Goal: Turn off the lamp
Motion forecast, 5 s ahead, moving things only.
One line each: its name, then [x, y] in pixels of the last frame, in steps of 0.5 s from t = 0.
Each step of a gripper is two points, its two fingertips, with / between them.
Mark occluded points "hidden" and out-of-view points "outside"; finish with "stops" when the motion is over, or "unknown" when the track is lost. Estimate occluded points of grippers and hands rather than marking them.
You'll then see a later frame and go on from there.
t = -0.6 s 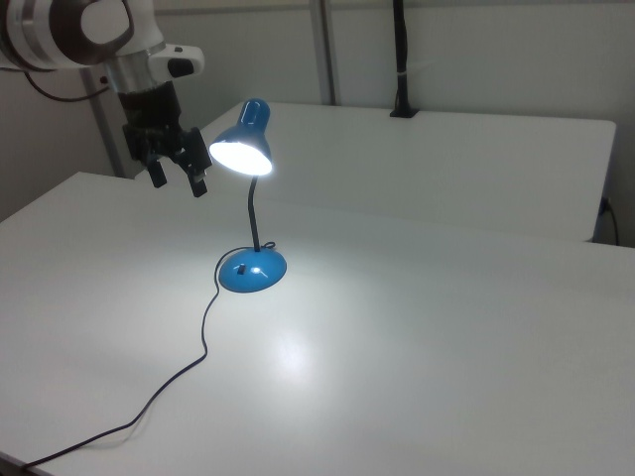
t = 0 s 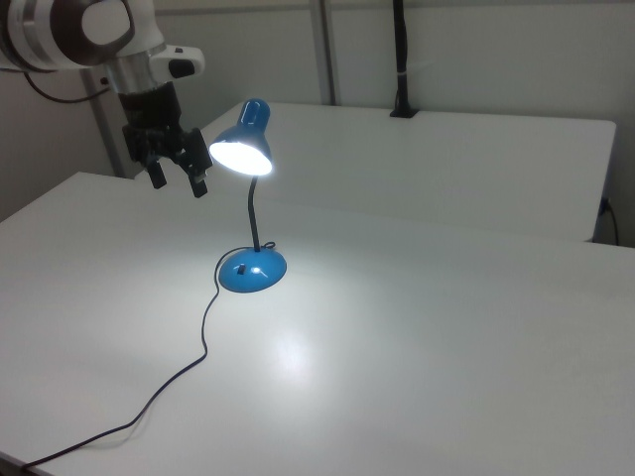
gripper: [201, 194]/[164, 187] [198, 198]/[170, 193] [184, 202]/[183, 202] [200, 227]/[199, 227] [220, 261]/[220, 261] [233, 272]/[232, 272] [239, 269]/[239, 269] [241, 269]/[241, 269] [242, 273]/[242, 273] stops

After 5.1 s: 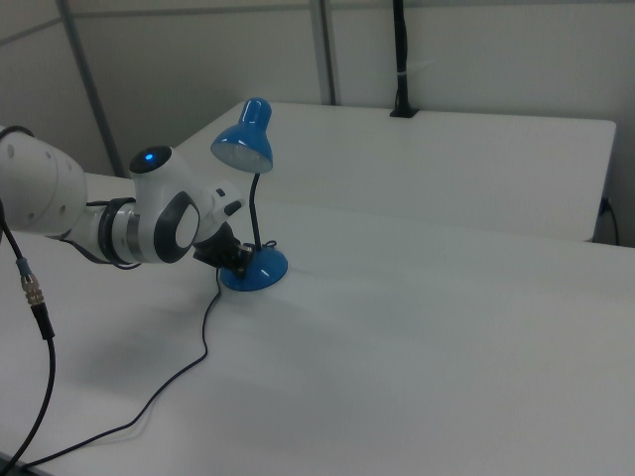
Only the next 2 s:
gripper: [244, 275]/[243, 275] [237, 280]/[237, 280] [210, 246]/[205, 246] [203, 210]/[181, 209] [207, 195]/[165, 192]

